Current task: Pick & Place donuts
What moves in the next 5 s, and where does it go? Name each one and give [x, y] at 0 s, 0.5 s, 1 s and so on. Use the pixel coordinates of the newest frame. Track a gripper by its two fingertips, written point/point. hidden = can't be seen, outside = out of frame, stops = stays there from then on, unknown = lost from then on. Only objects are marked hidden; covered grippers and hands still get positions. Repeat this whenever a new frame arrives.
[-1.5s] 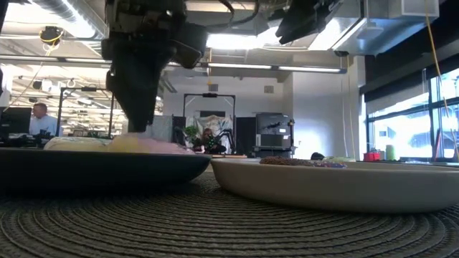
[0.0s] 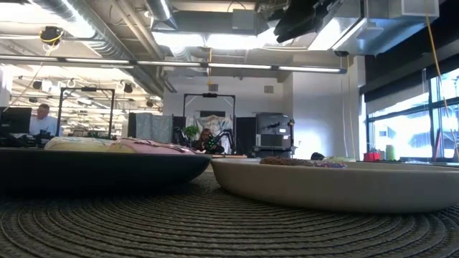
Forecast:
large chocolate striped donut: hidden hidden [89, 108] [67, 115] [48, 138] [51, 145] [54, 147] stops
robot's left gripper: outside outside outside [49, 105]/[51, 104] [38, 137]/[41, 136] [39, 137]/[47, 137] [40, 116]/[61, 112] [143, 70]/[157, 64] [149, 111]/[157, 111] [146, 142]/[154, 143] [142, 154]/[150, 155]
robot's right gripper: [274, 34]/[277, 41] [273, 33]/[277, 40] [273, 33]/[277, 41] [276, 37]/[280, 44] [277, 38]/[280, 45] [277, 38]/[280, 45] [279, 40]/[282, 47] [275, 37]/[278, 43] [273, 43]/[281, 51] [274, 46]/[283, 54] [274, 46]/[283, 54]

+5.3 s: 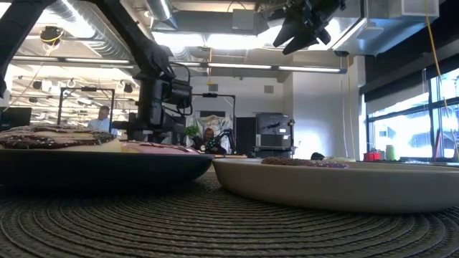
small chocolate sprinkled donut: hidden hidden hidden [231, 83] [254, 64] [258, 54] [262, 48] [263, 50] [264, 54] [292, 40] [337, 55]
robot's left gripper: [140, 161]/[149, 162] [147, 162]/[150, 162] [173, 119]/[173, 119] [237, 84]/[237, 83] [250, 62]/[251, 61] [253, 54]/[254, 53] [255, 51]/[255, 50] [255, 51]/[256, 50] [253, 45]/[258, 39] [235, 40]/[241, 33] [228, 53]/[234, 47]
robot's right gripper: [274, 46]/[283, 54] [274, 46]/[283, 54] [276, 46]/[283, 55] [277, 60]/[281, 67] [267, 49]/[275, 55] [261, 37]/[268, 44] [262, 38]/[266, 42] [265, 43]/[266, 44] [267, 45]/[267, 45] [291, 36]/[291, 37] [335, 38]/[334, 39]

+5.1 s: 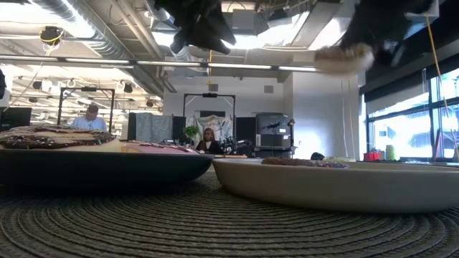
small chocolate sprinkled donut: [344, 60] [352, 141] [353, 166] [352, 172] stops
robot's left gripper: [229, 52]/[235, 46] [231, 46]/[236, 38] [231, 46]/[236, 37] [230, 47]/[236, 39] [230, 46]/[236, 39] [228, 49]/[234, 42] [226, 50]/[232, 44] [225, 55]/[232, 50] [226, 63]/[232, 58] [225, 67]/[230, 63] [224, 68]/[229, 64]
robot's right gripper: [340, 49]/[340, 51] [347, 140]/[347, 141] [351, 156]/[351, 157] [352, 154]/[354, 162] [347, 84]/[353, 92] [336, 103]/[342, 105] [329, 121]/[335, 121] [323, 127]/[334, 128] [321, 150]/[333, 149] [325, 165]/[334, 162] [331, 165]/[333, 164]

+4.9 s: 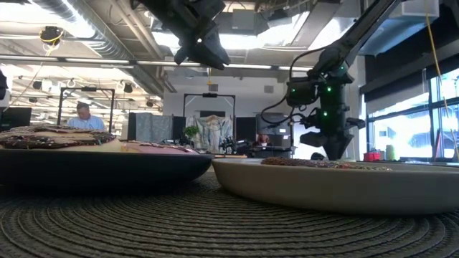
green frosted donut: [339, 164] [323, 153] [242, 113] [222, 143] [223, 150] [224, 156] [224, 160] [224, 163] [224, 161] [224, 157] [224, 153]
robot's left gripper: [224, 68]/[229, 64] [222, 67]/[226, 62] [190, 24]/[192, 15] [191, 26]/[194, 17] [199, 56]/[203, 48] [200, 64]/[205, 57] [221, 77]/[226, 69] [225, 135]/[229, 132] [227, 139]/[229, 137] [222, 158]/[223, 157] [218, 162]/[219, 162]
robot's right gripper: [330, 165]/[334, 163] [321, 148]/[321, 148] [252, 103]/[251, 103] [232, 132]/[232, 132] [235, 151]/[233, 149] [240, 125]/[232, 121] [290, 61]/[281, 69] [291, 42]/[289, 49] [288, 51]/[286, 57] [283, 54]/[281, 60] [280, 51]/[279, 57]

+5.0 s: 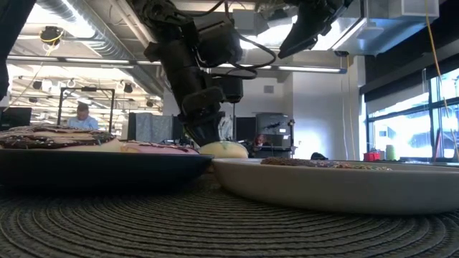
green frosted donut: [224, 153] [191, 106] [120, 74] [103, 117] stops
robot's left gripper: [218, 162]/[219, 162] [193, 114]/[193, 114] [138, 81]/[138, 81] [120, 118]/[119, 118] [121, 118]/[117, 119] [123, 112]/[114, 115] [173, 10]/[174, 1] outside [141, 34]/[139, 24] [130, 52]/[127, 43] [127, 68]/[125, 59]
robot's right gripper: [280, 51]/[279, 57] [280, 51]/[279, 57] [276, 45]/[273, 51] [275, 45]/[273, 51] [275, 45]/[273, 51] [276, 46]/[274, 52] [299, 20]/[293, 31] outside outside/[381, 9] outside/[389, 3] outside

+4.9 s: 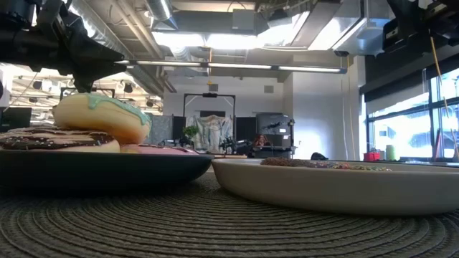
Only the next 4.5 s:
robot's left gripper: [127, 69]/[125, 60] [128, 72]/[127, 64] [128, 80]/[127, 73] stops
robot's right gripper: outside outside outside/[387, 5] [398, 13]/[376, 30] [382, 69]/[367, 81] [385, 70]/[368, 79] [386, 69]/[369, 78] [395, 47]/[376, 58] stops

